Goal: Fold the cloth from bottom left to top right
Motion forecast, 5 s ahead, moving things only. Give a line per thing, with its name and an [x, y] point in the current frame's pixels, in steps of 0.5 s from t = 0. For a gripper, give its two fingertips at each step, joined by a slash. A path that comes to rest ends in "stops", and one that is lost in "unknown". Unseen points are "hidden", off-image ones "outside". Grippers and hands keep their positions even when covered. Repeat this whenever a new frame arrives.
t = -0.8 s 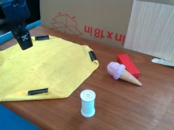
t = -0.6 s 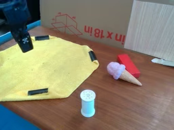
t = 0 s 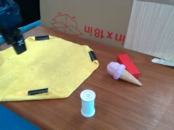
yellow cloth with black tape: [40, 68] [40, 68] [40, 68] [40, 68] [40, 68] [45, 68] [52, 68] [59, 66] [65, 65] [67, 66] [67, 65]
black robot gripper: [21, 52]/[9, 44] [8, 56]/[0, 48] outside outside [0, 54]/[2, 51] [15, 53]/[18, 49] [41, 51]/[45, 48] [68, 48]/[71, 47] [84, 48]/[88, 47] [88, 52]/[95, 50] [84, 48]/[98, 45]

